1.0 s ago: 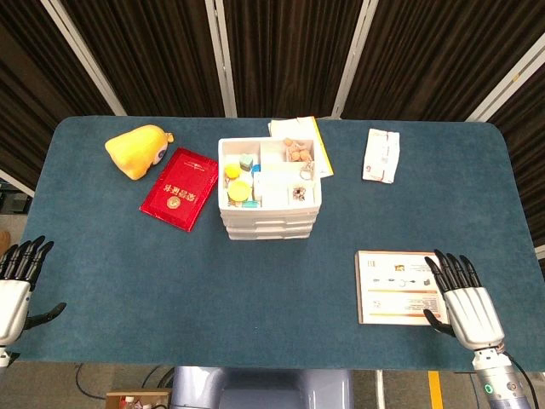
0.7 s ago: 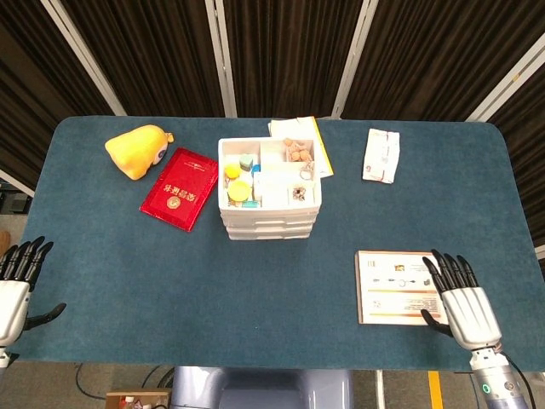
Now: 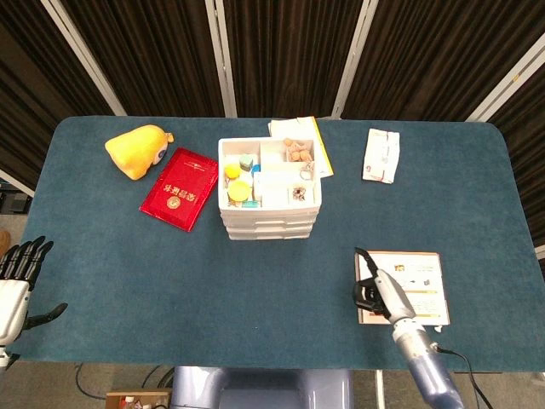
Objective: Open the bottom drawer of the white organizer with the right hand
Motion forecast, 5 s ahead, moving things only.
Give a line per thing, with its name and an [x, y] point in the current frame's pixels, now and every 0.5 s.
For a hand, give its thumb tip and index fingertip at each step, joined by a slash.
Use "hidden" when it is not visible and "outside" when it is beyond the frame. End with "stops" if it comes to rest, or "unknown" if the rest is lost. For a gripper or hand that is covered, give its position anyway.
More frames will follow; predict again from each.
clear plastic drawer: [269, 218] [269, 218] [269, 218] [269, 218] [269, 218] [263, 223] [262, 230] stops
right robot hand: [358, 301]/[357, 249] [284, 288]/[288, 249] [270, 279]/[277, 242] [261, 272]/[266, 239] [256, 264]/[259, 235] [252, 268]/[251, 242] [253, 283]/[258, 251] [258, 298]/[260, 254] [277, 295]/[274, 251] [291, 278]/[286, 244] [284, 284]/[284, 244]

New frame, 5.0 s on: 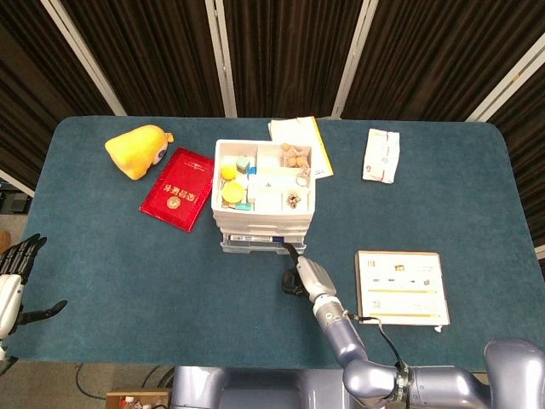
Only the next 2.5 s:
clear plastic drawer: [263, 232] [259, 248] [258, 262] stops
white marker with blue cap: [256, 239] [253, 260] [250, 277] stops
left robot hand: [66, 302]/[46, 238] [66, 302]/[46, 239] [66, 302]/[47, 239] [63, 302]/[42, 239] [57, 301]/[39, 238] [53, 300]/[37, 238]
right robot hand: [284, 284]/[284, 244] [285, 287]/[277, 267] [280, 304]/[274, 273] [311, 297]/[312, 250] [394, 290]/[395, 240] [449, 297]/[455, 246]

